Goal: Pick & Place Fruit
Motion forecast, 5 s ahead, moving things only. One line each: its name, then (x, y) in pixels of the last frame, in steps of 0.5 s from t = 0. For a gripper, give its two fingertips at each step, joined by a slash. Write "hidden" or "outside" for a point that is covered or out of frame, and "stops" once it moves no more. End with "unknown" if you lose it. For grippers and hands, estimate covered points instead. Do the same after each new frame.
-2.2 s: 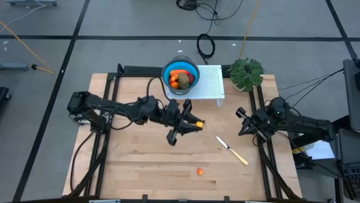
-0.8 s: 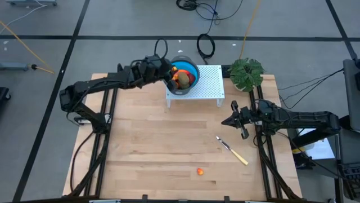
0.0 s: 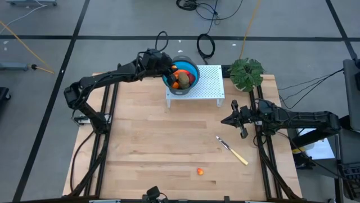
robot's left gripper: (176, 66)/(177, 68) (177, 70)/(179, 73) (174, 66)/(178, 71) (177, 74)/(180, 78) (184, 104)/(184, 104) (186, 119)/(186, 119) (172, 127)/(172, 127) (154, 128)/(154, 128) (143, 126)/(143, 126) (138, 124)/(138, 125) (142, 129)/(142, 129)
robot's right gripper: (221, 122)/(221, 122) (221, 121)/(221, 121) (221, 121)/(221, 121) (220, 133)/(220, 133) (221, 144)/(221, 144) (218, 154)/(218, 154) (206, 161)/(206, 161) (198, 167)/(198, 167) (196, 173)/(196, 173) (199, 176)/(196, 170) (200, 179)/(195, 171)

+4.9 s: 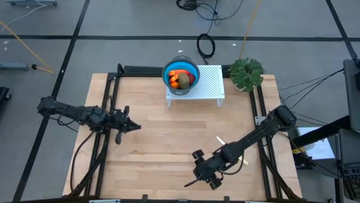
small red-orange fruit: hidden hidden hidden hidden hidden hidden hidden (181, 161) (178, 149) (172, 130) (171, 116)
robot's right gripper: (199, 179)/(195, 171) (202, 176)/(197, 168) (202, 175)/(198, 167) (201, 175)/(198, 167) (199, 177)/(196, 168) (199, 176)/(196, 169) (198, 174)/(196, 168) (187, 171)/(185, 165) (172, 155)/(171, 149) (168, 130)/(167, 128) (168, 111)/(167, 114)

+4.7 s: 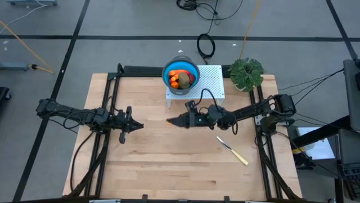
small red-orange fruit: (170, 122) (172, 112) (174, 102) (178, 91) (184, 80) (189, 75) (190, 76) (191, 78) (190, 81) (188, 85) (188, 85)
robot's right gripper: (167, 120)/(166, 121) (169, 109)/(167, 113) (172, 101)/(170, 101) (177, 93)/(176, 88) (181, 79)/(183, 73) (187, 77)/(189, 71) (189, 82)/(190, 77) (188, 80)/(190, 74) (188, 81)/(190, 74) (193, 92)/(194, 86) (205, 117)/(205, 115)

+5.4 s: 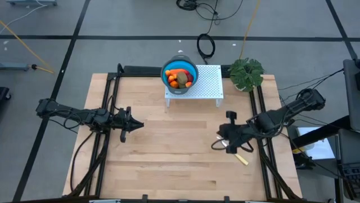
knife with cream handle: (232, 151) (232, 151) (232, 151) (232, 151) (232, 151) (232, 151) (232, 151) (233, 149) (233, 149) (229, 148) (218, 138)
robot's right gripper: (217, 132)/(217, 132) (229, 147)/(229, 147) (236, 156)/(237, 153) (237, 160)/(240, 154) (236, 160)/(239, 155) (237, 158)/(240, 154) (236, 157)/(239, 153) (237, 155)/(238, 153) (237, 155)/(238, 154) (232, 154)/(233, 153) (218, 148)/(219, 147)

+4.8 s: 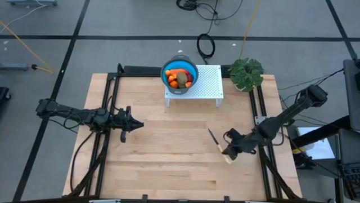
knife with cream handle: (220, 146) (216, 127) (214, 108) (216, 91) (215, 81) (212, 78) stops
robot's right gripper: (223, 154)/(224, 153) (215, 137)/(215, 136) (212, 118)/(212, 117) (218, 101)/(220, 101) (214, 88)/(215, 88) (211, 87)/(213, 87) (208, 86)/(209, 86) (210, 86)/(211, 86) stops

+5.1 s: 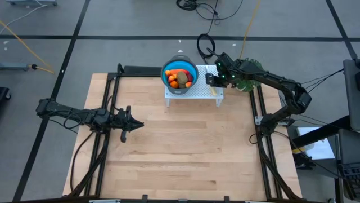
knife with cream handle: (210, 81) (210, 81) (207, 81) (205, 82) (204, 80) (205, 79) (205, 79) (204, 80) stops
robot's right gripper: (211, 86)/(213, 87) (210, 85)/(212, 86) (207, 88)/(209, 88) (207, 86)/(209, 87) (204, 86)/(206, 86) (206, 83)/(208, 84) (204, 84)/(208, 85) (202, 86)/(206, 88) (201, 89)/(204, 90) (205, 89)/(209, 90) (222, 87)/(223, 87)

